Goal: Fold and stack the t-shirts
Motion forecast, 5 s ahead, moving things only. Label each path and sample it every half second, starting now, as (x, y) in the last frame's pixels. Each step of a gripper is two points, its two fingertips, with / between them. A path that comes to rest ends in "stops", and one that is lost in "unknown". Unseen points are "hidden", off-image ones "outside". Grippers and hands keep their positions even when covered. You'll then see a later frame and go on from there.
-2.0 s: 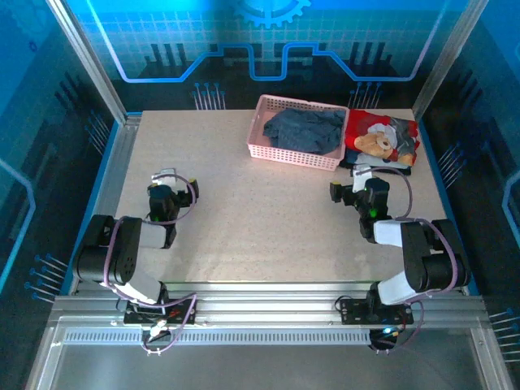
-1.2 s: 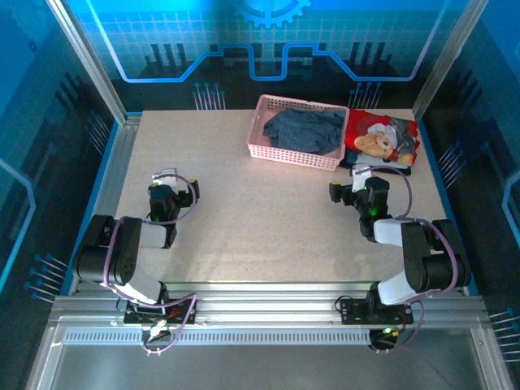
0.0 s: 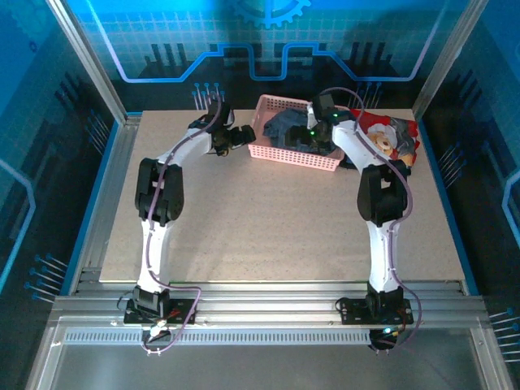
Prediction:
pink plastic basket: (298, 132) (298, 132) (296, 130) (261, 132) (226, 135) (195, 137) (172, 138) (149, 140) (157, 136) stops
blue t-shirt: (304, 131) (304, 131) (299, 128) (288, 104) (278, 81) (270, 85) (268, 131) (266, 176) (266, 181) stops
robot's left gripper: (230, 148)/(251, 139) (240, 138)/(253, 132) (251, 142)/(253, 141) (246, 160)/(248, 159) (219, 162)/(221, 160) (159, 166)/(160, 164) (135, 175)/(136, 173) (138, 177)/(141, 170) (152, 166)/(165, 144) (180, 186)/(199, 168) (224, 217)/(239, 208)
robot's right gripper: (288, 143)/(312, 146) (285, 135)/(308, 139) (288, 137)/(310, 141) (288, 131)/(289, 132) (267, 37)/(268, 37) (291, 10)/(292, 10) (277, 97)/(278, 98) (263, 147)/(269, 148) (287, 153)/(306, 158) (284, 170)/(301, 174) (271, 179)/(284, 180)

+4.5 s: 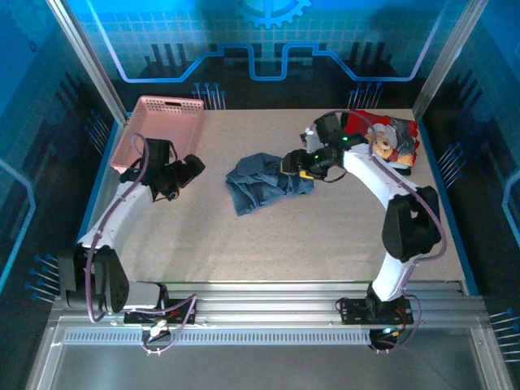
blue t-shirt: (266, 181) (266, 181) (266, 182) (266, 182) (266, 173) (263, 152) (269, 142) (269, 121) (269, 119) (285, 173) (279, 191)
robot's left gripper: (180, 186)/(200, 169) (224, 217)/(239, 208) (238, 216)/(250, 209) (239, 215)/(244, 212) (229, 189)/(229, 189) (196, 127)/(196, 126) (182, 118)/(183, 118) (157, 81)/(157, 81) (169, 92)/(169, 92) (206, 200)/(207, 200) (209, 204)/(228, 198)
robot's right gripper: (284, 170)/(300, 174) (271, 179)/(284, 180) (267, 174)/(277, 174) (266, 182)/(271, 181) (273, 150)/(274, 150) (326, 82)/(326, 82) (364, 76)/(365, 76) (414, 45)/(414, 46) (397, 70)/(397, 70) (377, 148)/(378, 149) (333, 151)/(343, 163)

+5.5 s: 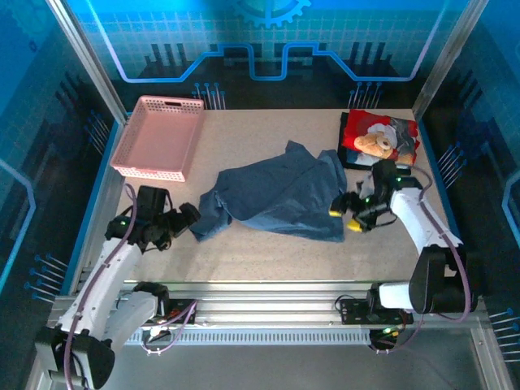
blue t-shirt: (278, 194) (278, 194) (278, 194) (278, 194) (278, 194) (278, 194) (278, 194) (278, 194) (278, 193) (281, 172) (278, 146)
robot's left gripper: (173, 235)/(195, 217) (193, 251)/(202, 236) (200, 238)/(205, 225) (203, 230)/(205, 221) (199, 239)/(203, 228) (201, 235)/(203, 226) (203, 228)/(203, 228) (203, 221)/(203, 220) (203, 215)/(203, 215) (173, 147)/(173, 147) (131, 81)/(131, 80)
robot's right gripper: (332, 212)/(347, 224) (331, 232)/(344, 242) (331, 232)/(343, 241) (331, 233)/(343, 242) (331, 233)/(343, 242) (331, 233)/(343, 242) (333, 234)/(345, 243) (333, 236)/(345, 245) (338, 233)/(339, 233) (379, 139)/(380, 140) (420, 83)/(420, 83)

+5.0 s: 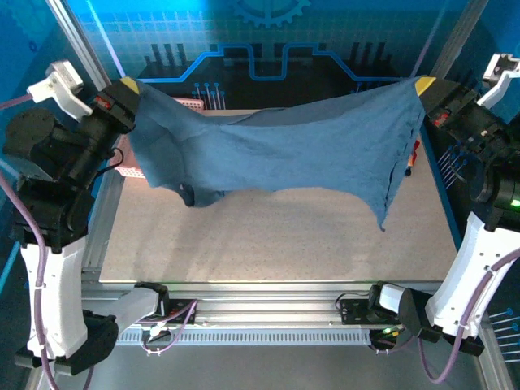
blue t-shirt: (278, 146) (265, 154) (259, 104) (264, 129) (273, 175) (265, 190) stops
robot's left gripper: (131, 80)/(131, 80) (161, 41)/(161, 40) (158, 8)/(158, 8) (164, 51)/(165, 51) (190, 222)/(191, 222) (183, 251)/(183, 250) (169, 253)/(182, 227) (172, 256)/(186, 234) (184, 255)/(189, 247) (188, 251)/(188, 250) (188, 252)/(189, 251)
robot's right gripper: (420, 83)/(421, 83) (380, 75)/(381, 76) (376, 42)/(377, 42) (381, 99)/(381, 99) (363, 215)/(363, 215) (365, 237)/(366, 238) (365, 228)/(376, 243) (359, 234)/(371, 248) (361, 235)/(369, 245) (364, 236)/(371, 244) (364, 244)/(372, 252)

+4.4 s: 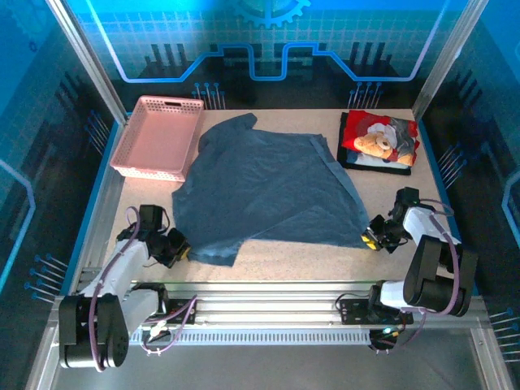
blue t-shirt: (265, 191) (265, 192) (265, 193) (265, 194) (265, 186) (266, 179) stops
robot's left gripper: (187, 250)/(188, 250) (188, 252)/(189, 251) (188, 250)/(188, 249) (188, 244)/(188, 243) (196, 210)/(196, 209) (201, 187)/(202, 186) (204, 167)/(204, 167) (207, 164)/(207, 163) (200, 164)/(214, 149) (191, 207)/(206, 191) (192, 215)/(205, 203)
robot's right gripper: (365, 239)/(368, 243) (363, 240)/(372, 251) (373, 243)/(373, 244) (374, 242)/(374, 242) (374, 220)/(375, 221) (375, 211)/(375, 211) (374, 208)/(375, 208) (372, 204)/(373, 205) (367, 192)/(379, 203) (362, 210)/(375, 222) (360, 214)/(372, 225)

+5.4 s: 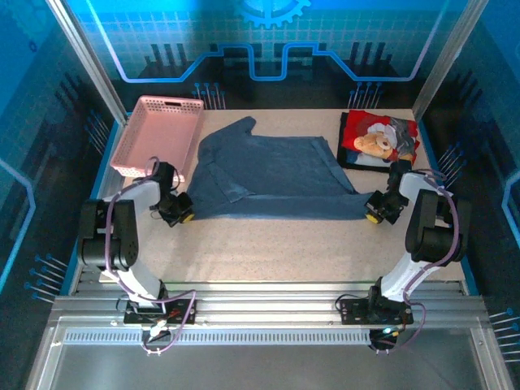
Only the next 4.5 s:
blue t-shirt: (266, 175) (267, 179) (268, 180) (265, 182) (258, 193) (252, 205) stops
robot's left gripper: (190, 217)/(190, 217) (170, 232)/(170, 231) (181, 227)/(191, 214) (183, 215)/(184, 214) (170, 238)/(170, 238) (166, 251)/(166, 251) (164, 226)/(177, 210) (203, 211)/(217, 198) (203, 227)/(217, 215) (193, 241)/(207, 227)
robot's right gripper: (370, 218)/(371, 219) (368, 229)/(369, 229) (367, 233)/(368, 233) (367, 230)/(367, 230) (364, 232)/(365, 233) (361, 245)/(362, 246) (346, 197)/(361, 205) (305, 159)/(316, 162) (301, 165)/(311, 167) (309, 165)/(309, 166)

